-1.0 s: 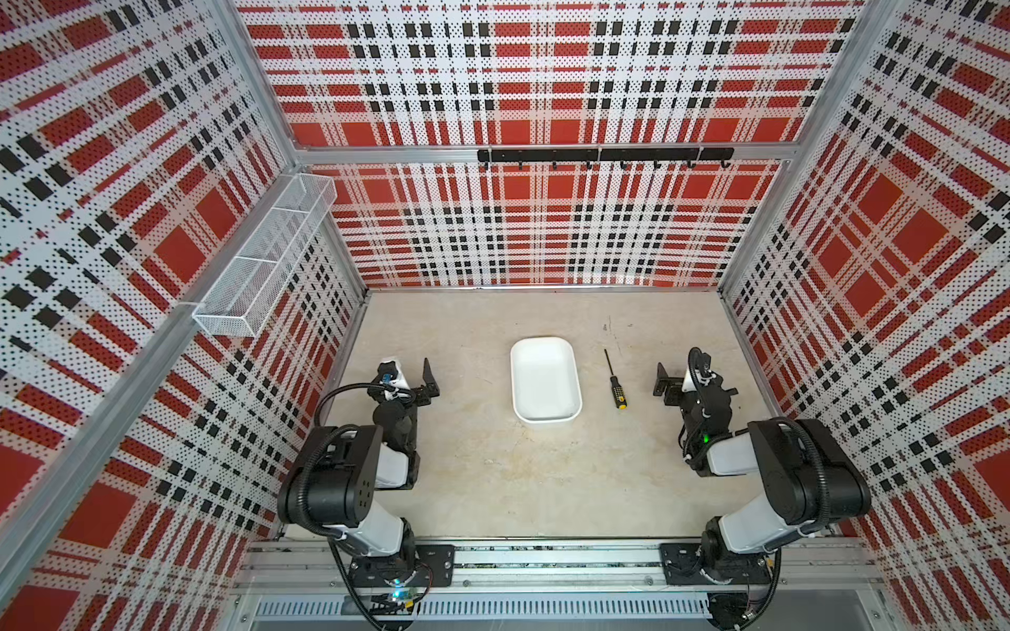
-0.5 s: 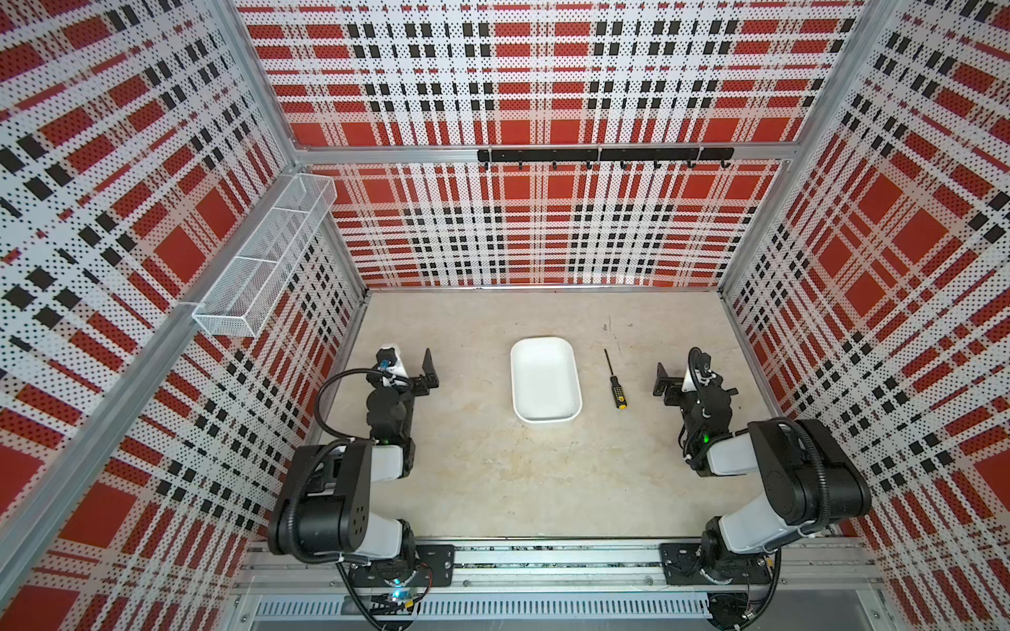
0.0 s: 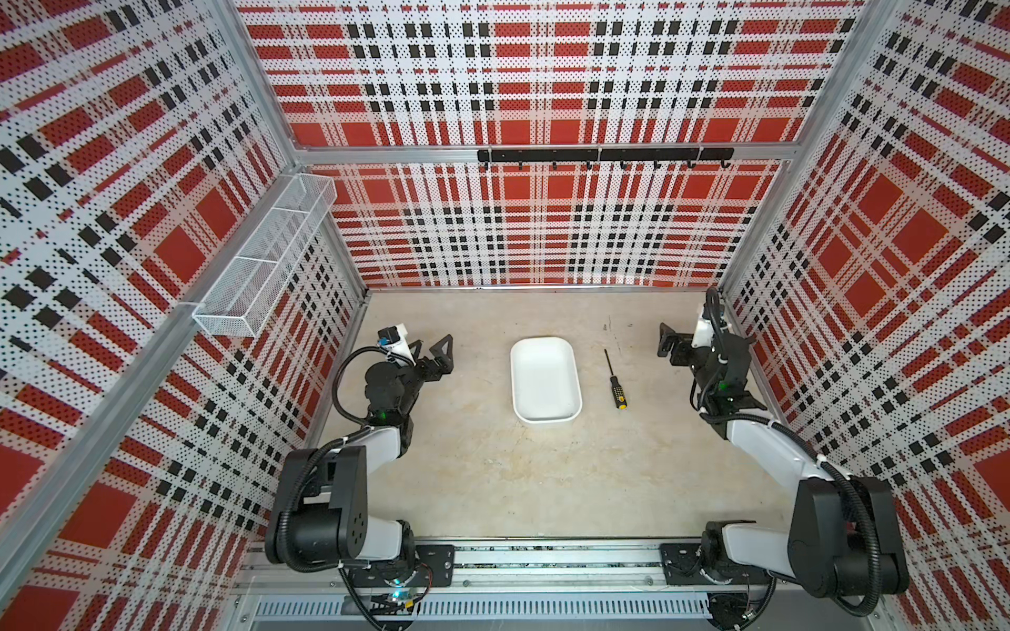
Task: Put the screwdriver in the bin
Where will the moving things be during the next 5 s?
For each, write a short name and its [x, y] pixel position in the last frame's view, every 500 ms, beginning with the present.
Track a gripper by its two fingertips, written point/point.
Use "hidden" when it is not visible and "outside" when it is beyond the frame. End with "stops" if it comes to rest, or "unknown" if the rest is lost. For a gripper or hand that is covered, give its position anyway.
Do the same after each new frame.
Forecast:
black and yellow screwdriver: [615, 382] [615, 382] [615, 382] [615, 382] [615, 382] [615, 382] [615, 369] [598, 364] [569, 369] [546, 374] [547, 384]
left gripper: [450, 334]/[418, 341] [492, 353]/[483, 363] [495, 363]/[488, 373] [498, 372]/[492, 384] [501, 376]/[496, 388] [505, 379]/[499, 389] [508, 380]/[503, 390] [511, 380]/[506, 389] stops
right gripper: [663, 323]/[699, 322] [608, 377]/[615, 364] [608, 384]/[621, 376] [609, 391]/[626, 387] [612, 395]/[626, 393] [615, 395]/[624, 393] [615, 385]/[622, 383] [596, 381]/[604, 380] [567, 385]/[574, 384] [543, 390]/[551, 390] [544, 398]/[554, 398]

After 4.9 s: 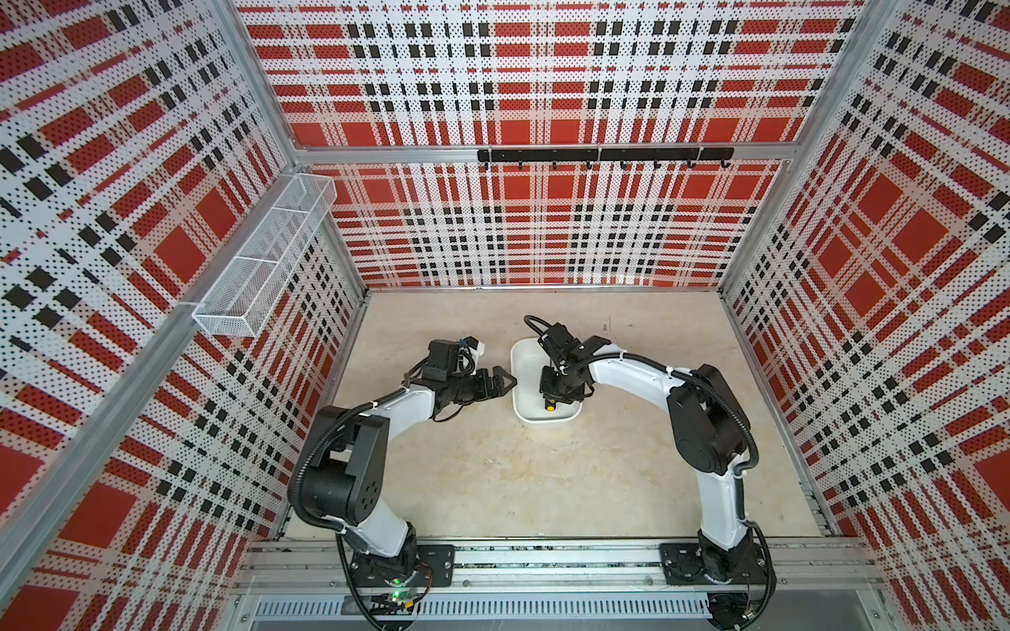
left gripper: [516, 380]/[511, 386] [518, 382]/[513, 388] [518, 382]/[513, 388] [501, 368]/[494, 374] [485, 354]/[475, 360] [467, 344]/[452, 350] [446, 353]/[416, 356] [431, 360]/[394, 362] [430, 364]/[394, 367] [431, 362]/[395, 365] [431, 357]/[395, 358]
right gripper: [544, 398]/[554, 398] [543, 401]/[552, 401] [541, 401]/[555, 401] [563, 388]/[576, 384] [584, 375]/[596, 368] [608, 365]/[621, 357] [643, 370]/[663, 364] [664, 369]/[690, 367] [664, 364]/[694, 363] stops

